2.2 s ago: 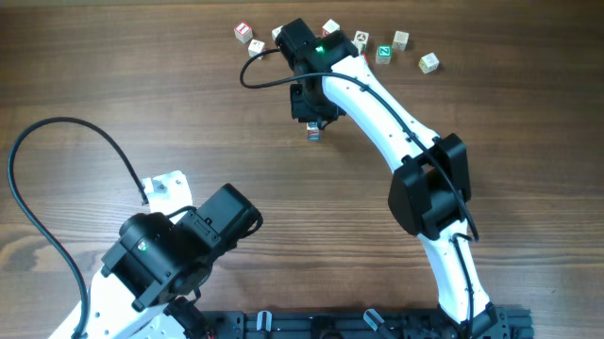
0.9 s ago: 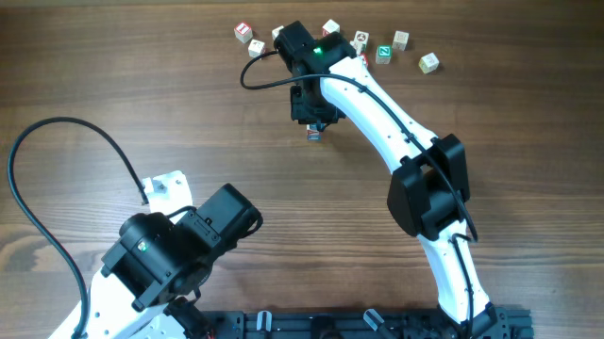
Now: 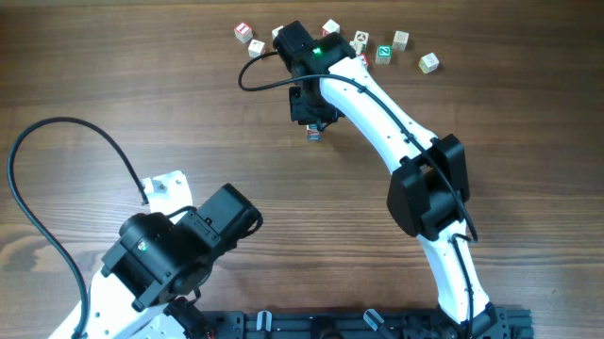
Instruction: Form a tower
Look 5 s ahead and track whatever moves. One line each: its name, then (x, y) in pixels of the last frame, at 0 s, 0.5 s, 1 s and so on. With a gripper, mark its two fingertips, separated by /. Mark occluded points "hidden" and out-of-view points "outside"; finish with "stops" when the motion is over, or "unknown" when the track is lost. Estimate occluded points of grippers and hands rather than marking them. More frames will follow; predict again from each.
robot's right gripper: (310, 119)/(322, 118) (310, 119)/(322, 118) (305, 119)/(327, 118) (301, 124)/(330, 122) (307, 130)/(325, 128) (307, 129)/(323, 127) (298, 128)/(329, 126) (302, 126)/(333, 125) (303, 136)/(330, 134) (308, 136)/(322, 136) (305, 137)/(324, 136)

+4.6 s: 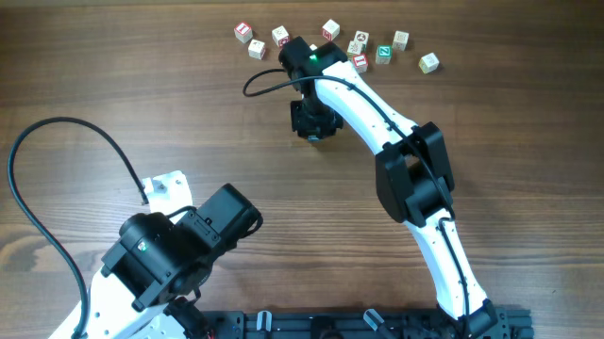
robot's right gripper: (309, 137)/(320, 136) (303, 137)/(326, 136) (294, 132)/(337, 123) (341, 75)/(403, 76) (510, 131)/(575, 168) (525, 134)/(587, 174) (325, 77)/(378, 83) (383, 70)/(386, 72) (348, 134)/(348, 134) (327, 143)/(327, 143) (329, 137)/(330, 137)

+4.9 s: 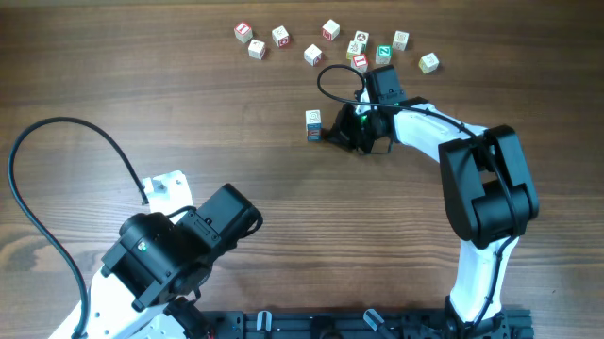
robot's left gripper: (149, 242)/(208, 224) (149, 242)/(208, 224) (149, 242)/(208, 224) (149, 242)/(208, 224) (149, 242)/(208, 224) (149, 242)/(208, 224) (149, 242)/(208, 224) (149, 242)/(208, 224) (149, 242)/(208, 224) (149, 242)/(208, 224) (153, 196)/(197, 168)
robot's right gripper: (328, 137)/(329, 138) (402, 117)/(404, 118) (474, 111)/(521, 134) (499, 242)/(547, 266) (491, 273)/(537, 303) (494, 248)/(512, 285) (576, 207)/(523, 222) (488, 159)/(511, 170) (462, 167)/(508, 177) stops

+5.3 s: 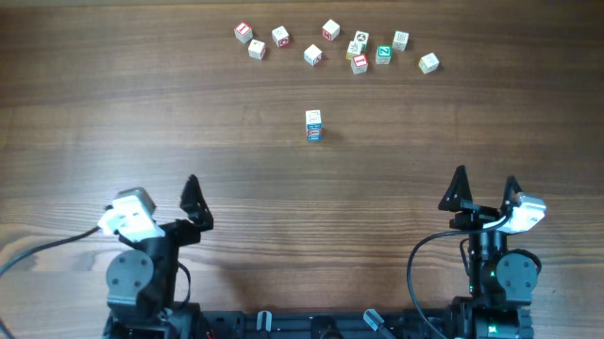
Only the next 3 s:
robot's left gripper: (144, 188)/(194, 177) (159, 181)/(209, 179) stops
robot's right gripper: (461, 167)/(509, 177) (461, 167)/(509, 177) (461, 167)/(509, 177) (461, 167)/(509, 177) (444, 171)/(493, 173) (433, 175)/(484, 170) (421, 178)/(472, 169)

